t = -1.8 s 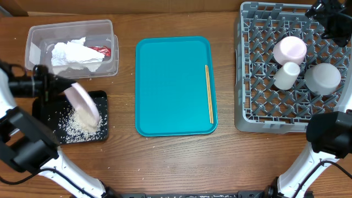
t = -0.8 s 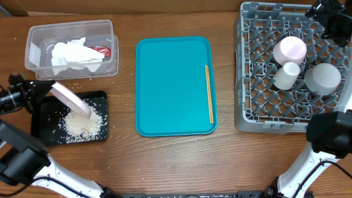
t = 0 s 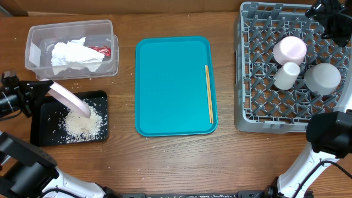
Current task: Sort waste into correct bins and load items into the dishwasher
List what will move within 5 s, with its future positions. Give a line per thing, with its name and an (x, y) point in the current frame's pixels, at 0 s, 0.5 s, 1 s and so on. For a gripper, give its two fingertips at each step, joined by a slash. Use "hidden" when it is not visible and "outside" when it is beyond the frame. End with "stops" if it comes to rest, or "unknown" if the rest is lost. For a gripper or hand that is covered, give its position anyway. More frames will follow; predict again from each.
pink plate: (67, 98) (82, 97) (149, 79) (156, 88) (164, 99) (161, 102) (163, 103) (163, 103) (167, 97) (175, 82) (183, 67)
robot's left gripper: (53, 83)/(53, 83) (67, 79)/(67, 79) (156, 69)/(156, 69) (183, 83)/(184, 83) (167, 82)/(175, 81) (97, 61)/(122, 46) (57, 70)/(79, 50) stops
robot's right gripper: (309, 13)/(331, 32) (309, 13)/(331, 32) (309, 13)/(331, 32) (309, 13)/(331, 32) (309, 13)/(331, 32) (309, 10)/(332, 30) (266, 13)/(282, 23) (191, 65)/(205, 63) (179, 98)/(190, 94) (187, 102)/(187, 102) (194, 79)/(194, 79)

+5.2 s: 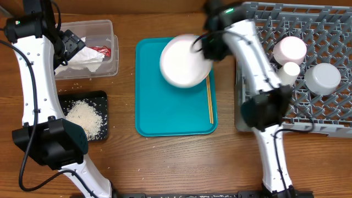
pink plate: (186, 61) (263, 25) (280, 16) (279, 16) (277, 20) (272, 27) (270, 29) (270, 29) (269, 28) (265, 28) (265, 28)
robot's right gripper: (216, 56)/(216, 56) (290, 33)/(290, 33) (308, 24)/(309, 24) (306, 25)/(307, 25) (305, 27)/(305, 27) (293, 27)/(300, 29) (275, 22)/(297, 30) (318, 15)/(318, 15) (281, 26)/(281, 26) (279, 22)/(279, 22) (252, 15)/(264, 19)

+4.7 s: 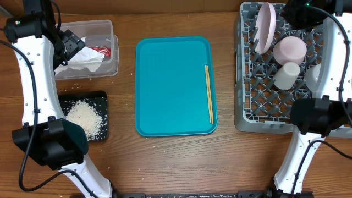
pink plate: (265, 28) (265, 28) (269, 28) (270, 28) stops
robot's right gripper: (279, 15)/(282, 17) (253, 15)/(261, 17) (275, 30)/(278, 31) (228, 46)/(243, 48) (197, 91)/(211, 88) (198, 92)/(209, 90) (199, 94)/(209, 92) (199, 95)/(208, 94) (199, 85)/(211, 83) (199, 85)/(208, 84) (200, 90)/(210, 89)

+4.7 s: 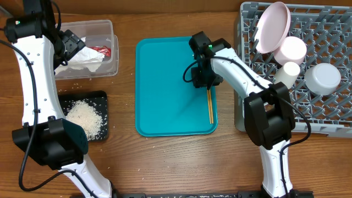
wooden chopstick: (208, 94) (208, 94) (207, 95) (228, 71) (251, 46) (257, 53) (256, 70) (256, 79) stops
robot's right gripper: (199, 86)/(209, 84) (200, 90)/(209, 89) (201, 93)/(208, 92) (200, 85)/(201, 85) (244, 36)/(244, 36) (262, 37)/(266, 37) (251, 39)/(259, 39) (233, 46)/(239, 46) (197, 78)/(208, 77) (200, 98)/(210, 96) (203, 98)/(206, 98)

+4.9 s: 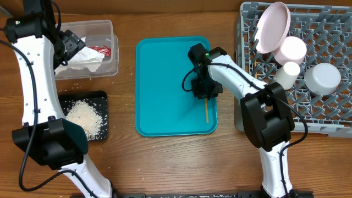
wooden chopstick: (206, 95) (208, 81) (259, 49) (267, 64) (257, 74) stops
robot's right gripper: (202, 98)/(207, 98) (209, 82)/(209, 82) (265, 51)/(265, 51) (263, 63)/(273, 63) (255, 59)/(267, 62) (265, 64)/(282, 66) (254, 108)/(286, 107) (253, 120)/(284, 120) (244, 104)/(274, 99) (236, 113)/(262, 104) (238, 114)/(265, 105)

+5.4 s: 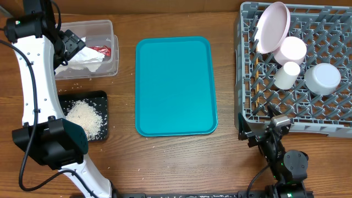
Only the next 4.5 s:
robot's left gripper: (55, 71)/(77, 51) (55, 71)/(77, 51) (55, 71)/(77, 51) (55, 71)/(77, 51) (55, 71)/(77, 51) (57, 88)/(82, 70) (64, 92)/(92, 80) (85, 104)/(111, 96) (91, 119)/(117, 112) (92, 129)/(118, 123)
robot's right gripper: (240, 113)/(267, 106) (252, 113)/(281, 109) (260, 111)/(289, 110) stops

